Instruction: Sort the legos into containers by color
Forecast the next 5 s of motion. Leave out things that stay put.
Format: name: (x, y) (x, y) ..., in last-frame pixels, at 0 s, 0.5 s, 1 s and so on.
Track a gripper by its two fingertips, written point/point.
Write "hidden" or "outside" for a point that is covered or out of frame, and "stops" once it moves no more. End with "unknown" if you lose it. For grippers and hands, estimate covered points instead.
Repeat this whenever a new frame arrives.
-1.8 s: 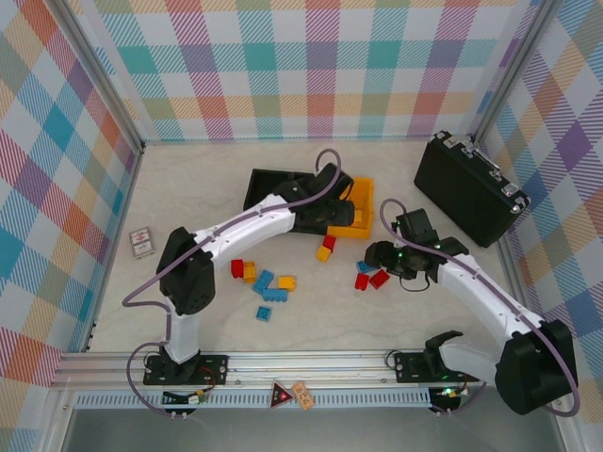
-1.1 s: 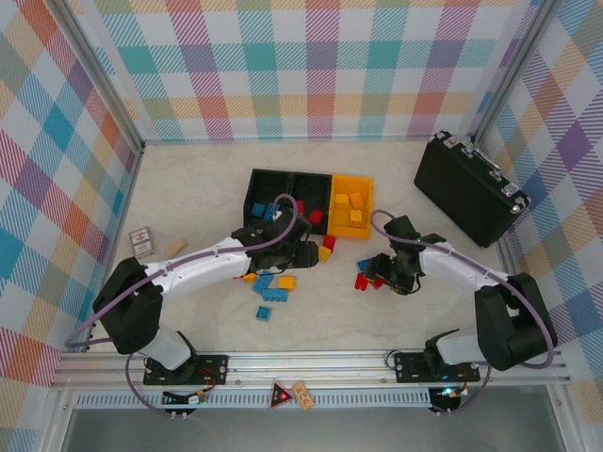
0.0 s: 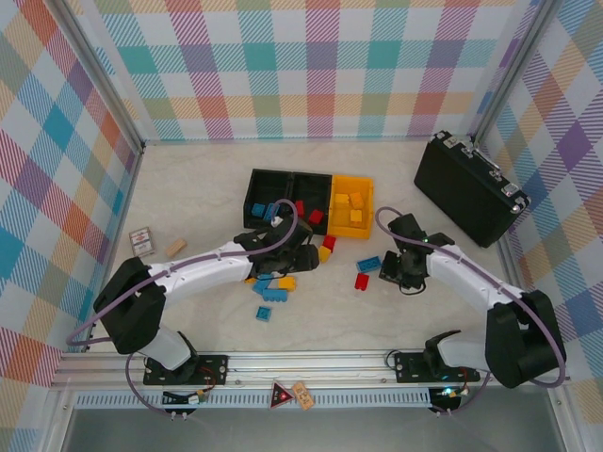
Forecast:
robot's left gripper: (296, 261)/(313, 259) (271, 272)/(287, 268) (253, 279)/(270, 273) (251, 281)/(268, 274) (251, 281)/(267, 274) (253, 281)/(270, 275) (257, 280)/(274, 274) (257, 280)/(274, 274) (260, 277)/(277, 271) (273, 276)/(290, 272) (277, 278)/(294, 274)
robot's right gripper: (387, 277)/(395, 280) (354, 241)/(362, 243) (318, 212)/(326, 212) (309, 204)/(317, 204) (306, 202)/(321, 202) (335, 221)/(350, 222) (361, 239)/(373, 241) (365, 235)/(377, 238) (368, 236)/(384, 240) (367, 258)/(389, 268) (364, 258)/(384, 270)

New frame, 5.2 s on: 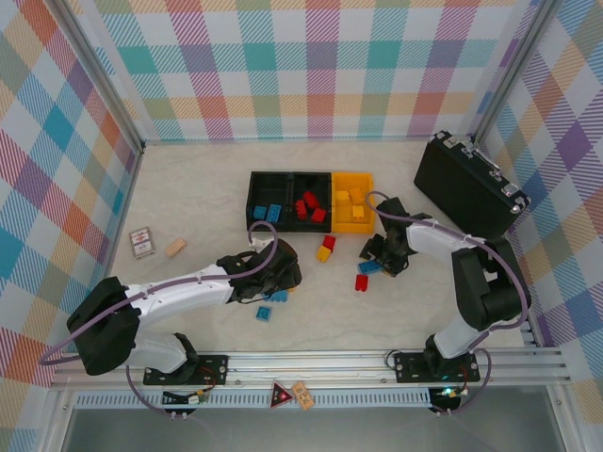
long blue lego brick: (370, 266) (369, 271) (357, 247) (319, 212) (282, 197) (268, 198) stops
robot's left gripper: (277, 278)/(294, 274) (278, 279)/(295, 274) (273, 273)/(290, 268) (238, 275)/(254, 267) (225, 280)/(241, 270) (224, 284)/(240, 274) (224, 285)/(240, 275) (228, 279)/(246, 269) (227, 268)/(246, 260) (226, 266)/(243, 258) (227, 268)/(236, 264)
robot's right gripper: (366, 260)/(382, 270) (371, 262)/(379, 267) (364, 237)/(372, 241) (317, 198)/(325, 201) (279, 182)/(287, 185) (267, 182)/(276, 184) (263, 182)/(276, 185) (281, 198)/(295, 198) (313, 257)/(328, 255) (314, 263)/(328, 262) (312, 262)/(325, 262)

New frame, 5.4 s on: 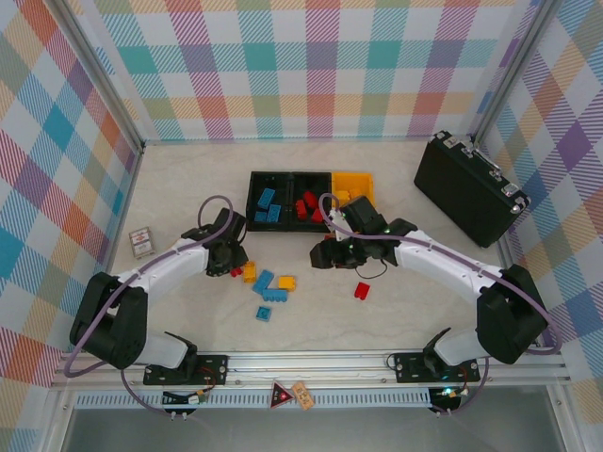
red lego brick: (362, 291) (362, 291) (362, 291) (362, 291) (362, 291) (362, 291) (362, 291) (362, 289) (356, 272) (334, 237) (315, 207)
red lego brick: (235, 267) (263, 244) (291, 220) (318, 197) (320, 197) (321, 196) (321, 195) (321, 195) (321, 195) hidden hidden
robot's left gripper: (227, 264)/(235, 260) (269, 224)/(278, 221) (307, 197)/(315, 195) (313, 189)/(321, 187) (310, 192)/(324, 189) (306, 208)/(321, 205) (298, 258)/(313, 257) (296, 269)/(310, 269) (286, 268)/(301, 267) (263, 269)/(279, 266) (258, 271)/(273, 267)
robot's right gripper: (312, 263)/(326, 263) (335, 253)/(349, 256) (352, 258)/(366, 261) (355, 259)/(370, 263) (356, 260)/(370, 264) (360, 267)/(377, 273) (357, 279)/(379, 287) (358, 286)/(370, 290) (355, 264)/(362, 266) (327, 216)/(335, 218) (311, 203)/(319, 203)

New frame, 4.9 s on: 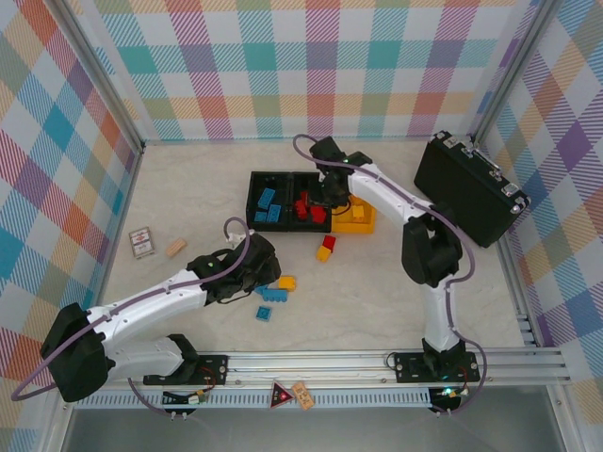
robot's left gripper: (258, 271)/(273, 267) (256, 273)/(271, 269) (256, 275)/(271, 270) (254, 273)/(270, 268) (241, 274)/(259, 268) (235, 275)/(253, 270) (244, 271)/(255, 267) (245, 269)/(254, 267) (256, 244)/(266, 242) (277, 227)/(286, 225) (312, 205)/(321, 204)
robot's right gripper: (313, 203)/(321, 204) (306, 201)/(319, 202) (307, 196)/(320, 197) (320, 212)/(337, 213) (330, 251)/(347, 251) (322, 260)/(338, 259) (320, 262)/(336, 262) (320, 262)/(336, 262) (322, 262)/(337, 262) (336, 262)/(352, 263) (360, 259)/(380, 265)

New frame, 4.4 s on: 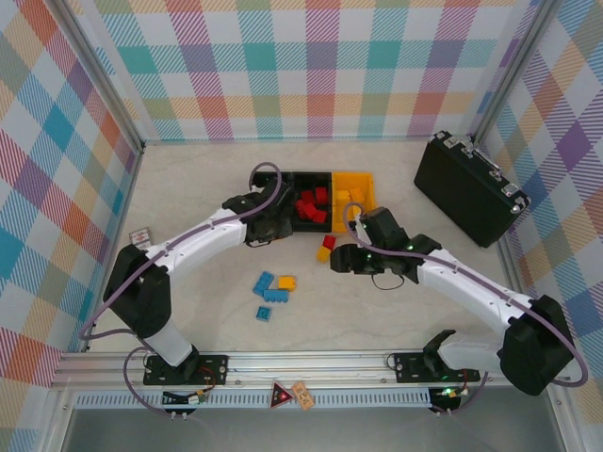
small yellow lego brick: (323, 253) (323, 253) (323, 253) (323, 253) (323, 253) (323, 253) (323, 253) (323, 253) (333, 262) (347, 239) (353, 218)
robot's left gripper: (272, 230)/(282, 228) (301, 208)/(311, 207) (345, 200)/(354, 199) (342, 201)/(356, 200) (339, 208)/(354, 207) (297, 244)/(312, 242) (257, 274)/(272, 269) (252, 281)/(267, 275) (256, 282)/(270, 277) (276, 275)/(290, 270) (296, 270)/(310, 267)
robot's right gripper: (332, 263)/(348, 263) (354, 258)/(373, 262) (372, 266)/(391, 274) (372, 266)/(391, 274) (371, 267)/(390, 274) (347, 264)/(367, 269) (321, 252)/(343, 258) (317, 251)/(334, 257) (328, 260)/(337, 263) (345, 244)/(355, 246) (351, 212)/(360, 214)

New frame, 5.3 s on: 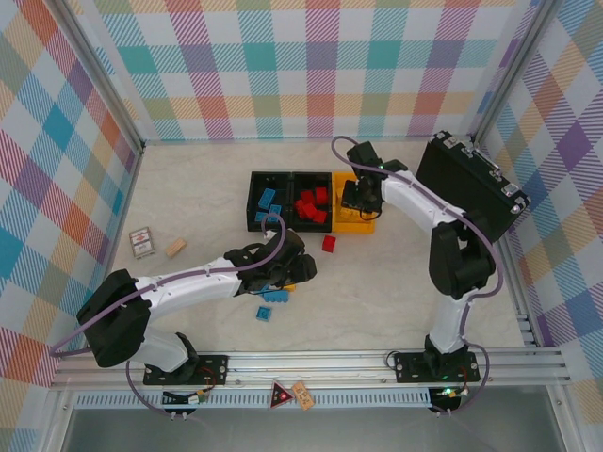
red lego brick: (329, 244) (329, 244) (329, 244) (329, 244) (329, 244) (329, 244) (329, 244) (333, 240) (326, 225) (317, 207) (309, 192)
robot's left gripper: (297, 272)/(311, 268) (297, 272)/(311, 269) (296, 272)/(310, 268) (281, 270)/(296, 266) (265, 275)/(282, 272) (262, 278)/(279, 275) (264, 279)/(281, 276) (264, 280)/(281, 276) (267, 275)/(284, 271) (263, 273)/(279, 268) (261, 272)/(278, 267)
robot's right gripper: (349, 204)/(359, 206) (345, 198)/(356, 201) (341, 196)/(355, 200) (348, 204)/(365, 209) (342, 233)/(362, 238) (322, 242)/(342, 245) (322, 241)/(336, 243) (329, 240)/(338, 242) (315, 207)/(324, 208) (309, 190)/(317, 191) (304, 187)/(317, 189)

